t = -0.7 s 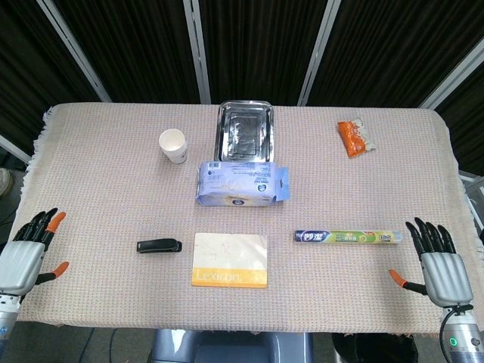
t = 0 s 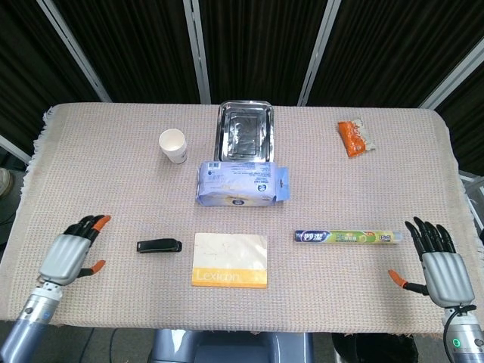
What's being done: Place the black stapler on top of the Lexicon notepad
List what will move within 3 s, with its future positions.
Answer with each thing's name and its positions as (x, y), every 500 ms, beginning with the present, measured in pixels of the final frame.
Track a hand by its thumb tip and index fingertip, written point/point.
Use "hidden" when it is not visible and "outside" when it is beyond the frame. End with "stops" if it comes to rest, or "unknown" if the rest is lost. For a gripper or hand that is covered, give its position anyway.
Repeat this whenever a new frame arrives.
black stapler: (159, 246) (159, 246) (160, 247) (177, 249) (206, 250) (233, 251) (233, 251)
left robot hand: (104, 262)/(110, 216) (143, 255)/(151, 226) (159, 255)/(166, 231) (176, 256)/(182, 235) (206, 258)/(214, 237) (232, 260)/(244, 237) (220, 266)/(244, 227)
right robot hand: (389, 271)/(406, 222) (392, 271)/(408, 222) (393, 270)/(410, 221) (394, 270)/(411, 220) (397, 269)/(416, 219) (403, 267)/(424, 216) (403, 265)/(424, 216)

